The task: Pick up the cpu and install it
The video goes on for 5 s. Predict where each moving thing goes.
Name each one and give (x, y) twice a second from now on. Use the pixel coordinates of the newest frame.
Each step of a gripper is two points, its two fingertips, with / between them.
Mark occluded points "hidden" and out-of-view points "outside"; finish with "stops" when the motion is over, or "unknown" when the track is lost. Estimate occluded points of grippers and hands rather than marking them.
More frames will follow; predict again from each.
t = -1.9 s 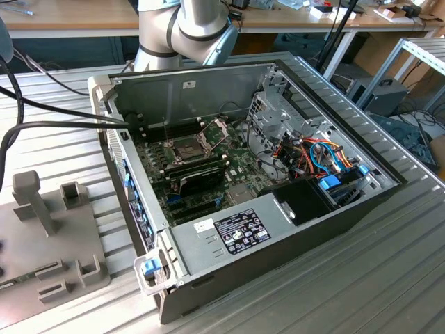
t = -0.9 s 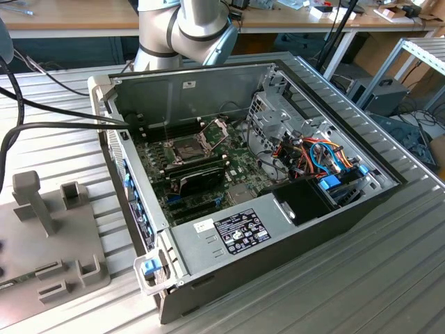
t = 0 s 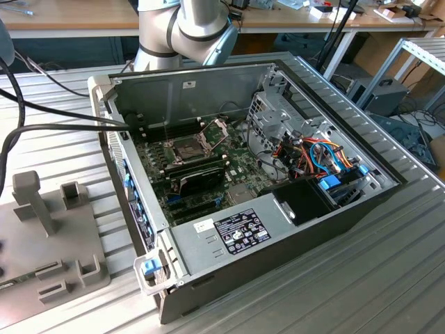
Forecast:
gripper: outside outside outside outside outside outside outside outside stops

